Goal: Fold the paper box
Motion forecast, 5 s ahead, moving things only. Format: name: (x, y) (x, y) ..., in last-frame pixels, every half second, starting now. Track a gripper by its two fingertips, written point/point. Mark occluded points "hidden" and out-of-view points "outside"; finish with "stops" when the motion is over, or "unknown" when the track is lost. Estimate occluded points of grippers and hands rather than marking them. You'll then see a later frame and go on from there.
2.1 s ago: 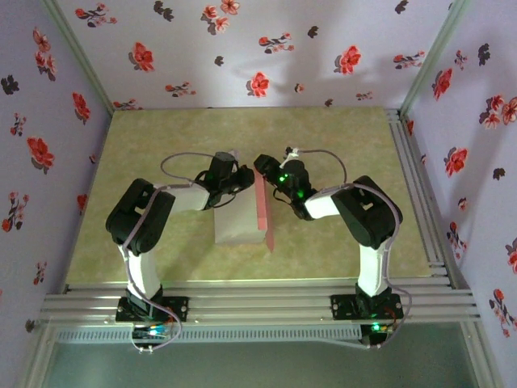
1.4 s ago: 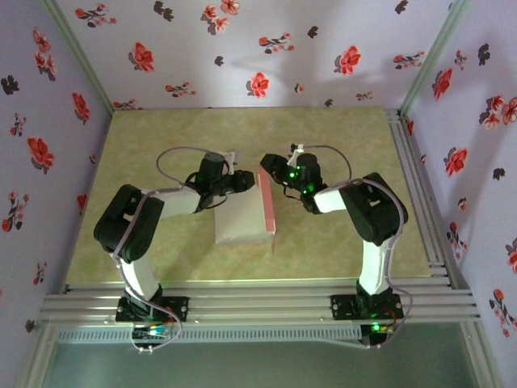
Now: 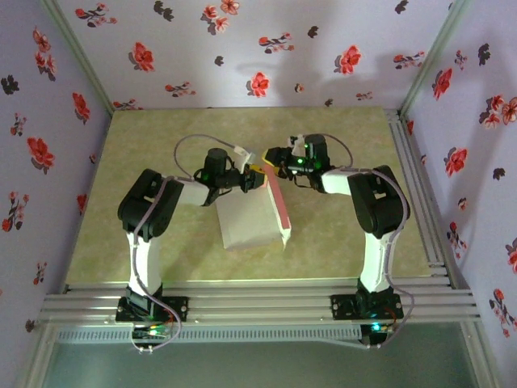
pink and white paper box: (251, 209) (272, 210) (275, 216) (275, 222) stops
robot's left gripper: (265, 172)/(268, 175) (268, 174)/(270, 176) (272, 182)/(274, 184) (272, 187)/(274, 189) (272, 190)/(275, 193) (272, 191)/(273, 192) (272, 189)/(273, 189) (270, 186)/(271, 187) (266, 187)/(269, 189) (260, 186)/(268, 191) (246, 187)/(255, 192)
robot's right gripper: (262, 158)/(266, 164) (263, 157)/(269, 167) (271, 162)/(282, 171) (275, 178)/(286, 188) (272, 181)/(284, 192) (272, 180)/(282, 193) (272, 180)/(280, 193) (271, 178)/(278, 191) (270, 181)/(279, 193) (271, 185)/(282, 196) (274, 186)/(287, 194)

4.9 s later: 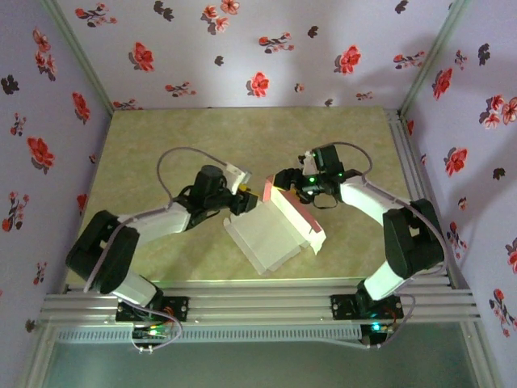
pink and white paper box: (275, 226) (275, 226) (275, 226) (269, 227) (255, 224) stops
robot's left gripper: (250, 191)/(259, 197) (249, 166)/(259, 168) (238, 170)/(248, 170) (217, 173)/(226, 171) (208, 176)/(218, 173) (220, 178)/(229, 176) (229, 174)/(239, 172) (233, 176)/(240, 174) (232, 179)/(238, 178) stops
robot's right gripper: (273, 185)/(286, 194) (275, 191)/(291, 194) (275, 202)/(289, 196) (261, 187)/(268, 182) (239, 188)/(247, 179) (250, 188)/(266, 175) (266, 190)/(284, 183) (285, 190)/(299, 190) (287, 203)/(297, 206) (287, 211)/(295, 215) (291, 203)/(295, 206)

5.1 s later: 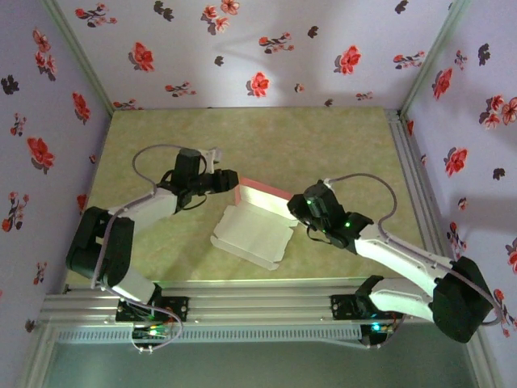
pink and white paper box: (258, 221) (261, 221) (265, 221) (267, 220) (270, 219) (272, 219) (273, 218) stops
robot's right gripper: (292, 202)/(295, 205) (295, 194)/(300, 199) (300, 196)/(306, 202) (300, 193)/(306, 199) (296, 184)/(304, 191) (300, 186)/(304, 191) (302, 185)/(304, 187) (305, 185)/(305, 186) (306, 184)/(310, 191) (316, 196)/(322, 201) (323, 195)/(336, 197)

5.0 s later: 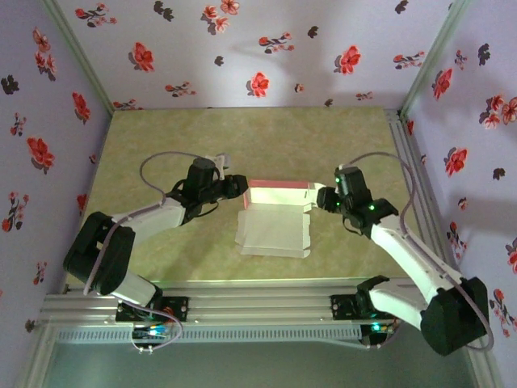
pink and white paper box: (277, 217) (278, 217) (278, 218) (280, 217) (282, 217) (284, 216) (284, 217) (288, 213) (285, 217) (282, 220) (268, 222)
robot's left gripper: (242, 183)/(248, 182) (243, 183)/(249, 182) (243, 185)/(249, 184) (243, 184)/(249, 184) (244, 185)/(250, 184) (246, 187)/(253, 186) (248, 188)/(255, 187) (251, 188)/(258, 188) (248, 186)/(259, 186) (253, 187)/(264, 188) (259, 182)/(267, 186)
robot's right gripper: (323, 195)/(336, 197) (318, 187)/(332, 185) (317, 187)/(327, 184) (319, 192)/(326, 190) (322, 191)/(323, 191) (320, 192)/(320, 192) (320, 192)/(321, 192) (321, 182)/(322, 182) (321, 182)/(321, 182) (313, 189)/(314, 189) (297, 187)/(297, 187)

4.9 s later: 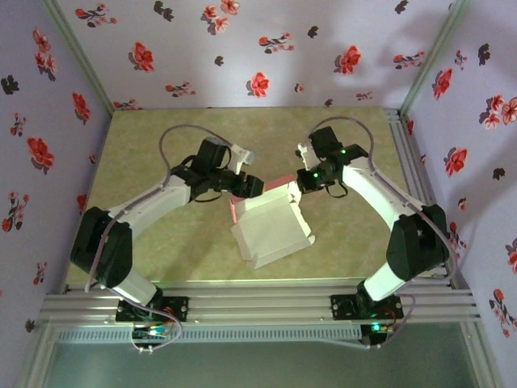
pink and white paper box: (270, 221) (262, 226) (259, 227) (259, 227) (259, 226) (259, 226) (260, 226) (261, 227) stops
robot's right gripper: (300, 187)/(301, 187) (289, 190)/(289, 190) (283, 190)/(288, 188) (284, 201)/(295, 197) (300, 210)/(305, 210) (289, 217)/(289, 217) (290, 219)/(290, 219) (290, 208)/(294, 208) (294, 189)/(309, 186) (285, 185)/(293, 182) (282, 189)/(283, 189)

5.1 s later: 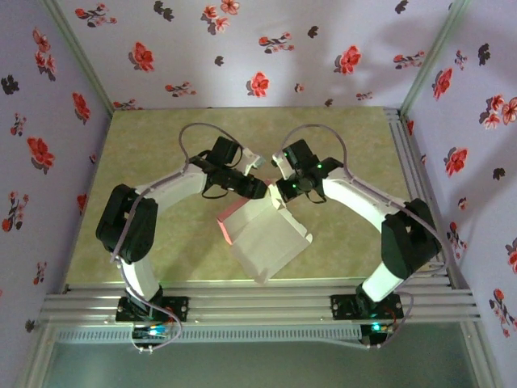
pink and white paper box: (263, 230) (264, 230) (269, 235) (273, 239) (275, 240) (276, 242) (276, 242) (276, 242) (275, 241) (273, 241) (271, 240)
robot's left gripper: (260, 190)/(267, 193) (264, 191)/(271, 194) (270, 196)/(277, 201) (274, 200)/(281, 205) (276, 202)/(283, 208) (277, 204)/(284, 210) (277, 204)/(284, 209) (277, 203)/(284, 209) (275, 201)/(282, 206) (269, 200)/(276, 203) (265, 199)/(271, 201)
robot's right gripper: (282, 190)/(283, 189) (285, 197)/(286, 197) (288, 204)/(288, 204) (290, 208)/(292, 208) (292, 214)/(297, 213) (298, 206)/(306, 204) (307, 201)/(311, 200) (295, 204)/(303, 204) (289, 204)/(297, 204) (282, 203)/(290, 202) (277, 201)/(284, 200)

